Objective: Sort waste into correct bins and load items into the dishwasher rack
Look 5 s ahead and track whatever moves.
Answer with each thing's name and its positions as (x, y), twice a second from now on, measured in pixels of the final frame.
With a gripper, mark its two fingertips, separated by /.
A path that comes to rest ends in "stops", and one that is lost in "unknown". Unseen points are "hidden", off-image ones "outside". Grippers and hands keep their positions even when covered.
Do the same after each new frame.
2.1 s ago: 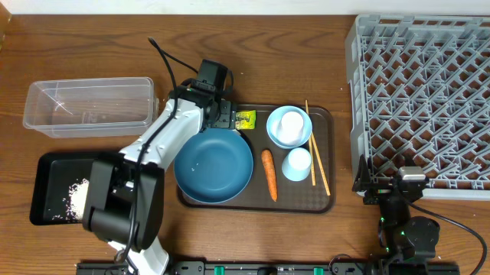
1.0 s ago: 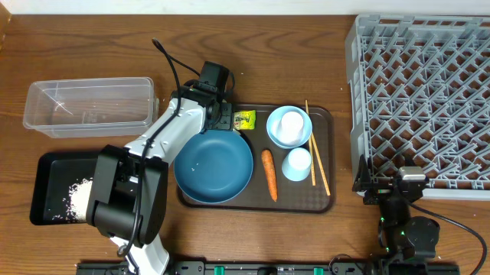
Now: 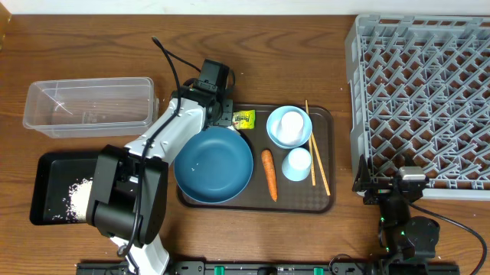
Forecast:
robot's left gripper: (212, 113)/(224, 114) (215, 121)/(220, 121) (215, 101)/(216, 102) (158, 76)/(159, 76) (87, 91)/(112, 75) (136, 90)/(161, 74) (198, 98)/(227, 89) (198, 108)/(225, 100) (198, 107)/(227, 98) (200, 102)/(229, 94) (205, 98)/(233, 91)

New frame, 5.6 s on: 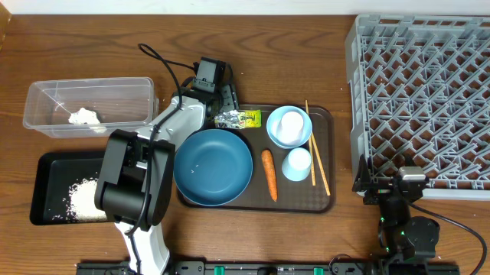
yellow and silver foil wrapper: (237, 118) (237, 118) (236, 118) (245, 111) (248, 101) (215, 78) (143, 81) (117, 102) (119, 110) stops
robot's left gripper: (210, 102)/(231, 97) (212, 102)/(232, 97) (219, 102)/(227, 100) (224, 101)/(224, 101) (223, 91)/(224, 91) (189, 72)/(190, 71) (101, 83)/(102, 83) (71, 103)/(89, 86) (78, 103)/(101, 82) (89, 113)/(119, 85) (91, 115)/(120, 88)

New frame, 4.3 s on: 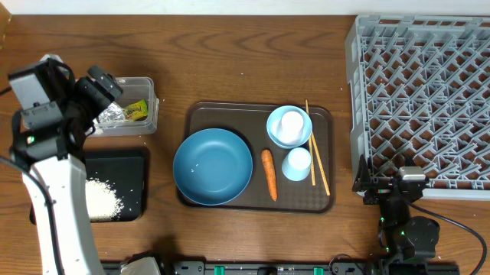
robot's left gripper: (83, 104)/(112, 77) (91, 115)/(120, 88) stops
robot's right gripper: (362, 156)/(405, 156) (362, 156)/(405, 156) (362, 156)/(405, 155) (346, 159)/(366, 157) (351, 160)/(366, 151) (341, 128)/(368, 118) (285, 112)/(322, 101) (287, 131)/(325, 128) (280, 158)/(315, 153) (283, 164)/(320, 158) (284, 166)/(310, 162)

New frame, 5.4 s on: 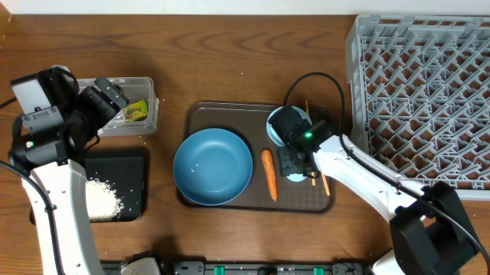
light blue cup: (297, 164) (333, 140) (402, 114) (451, 106) (449, 117) (437, 127) stops
robot's right gripper: (287, 165)/(310, 161) (314, 135)/(340, 136) (406, 109)/(432, 122) (458, 97)/(480, 115) (449, 105)/(473, 124) (441, 96)/(474, 122) (419, 71)/(456, 92) (335, 88)/(369, 92) (278, 113)/(313, 107) (281, 117)/(313, 113) (279, 121)/(306, 118)

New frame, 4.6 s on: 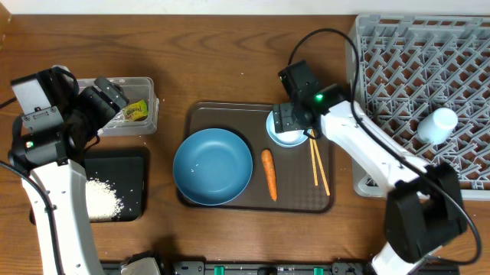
pale pink cup: (290, 124) (290, 124) (305, 103) (321, 82) (452, 70) (475, 122) (471, 116) stops
robot's right gripper: (280, 120)/(311, 116) (280, 121)/(306, 118) (283, 122)/(304, 120) (323, 69)/(348, 71) (463, 57)/(487, 72) outside (463, 60)/outside (324, 71)/(354, 75) (257, 124)/(280, 118) (264, 134)/(280, 130) (265, 137)/(275, 134)

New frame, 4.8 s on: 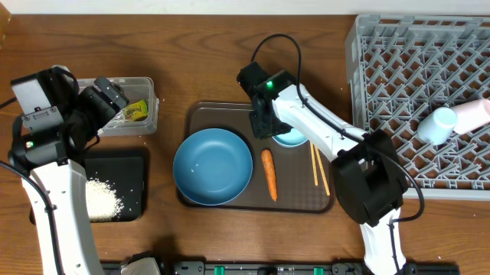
small light blue bowl: (290, 125) (297, 117) (303, 108) (397, 50) (389, 37) (394, 47) (394, 47) (389, 46) (402, 59) (404, 68) (403, 73)
robot's right gripper: (266, 133)/(277, 130) (270, 136)/(270, 136) (284, 106)/(284, 106) (382, 39)/(382, 39) (384, 32)/(384, 32) (392, 39)/(392, 39) (391, 39)/(391, 39) (388, 45)/(388, 45) (409, 49)/(417, 62) (450, 20)/(477, 46) (367, 56)/(405, 68)

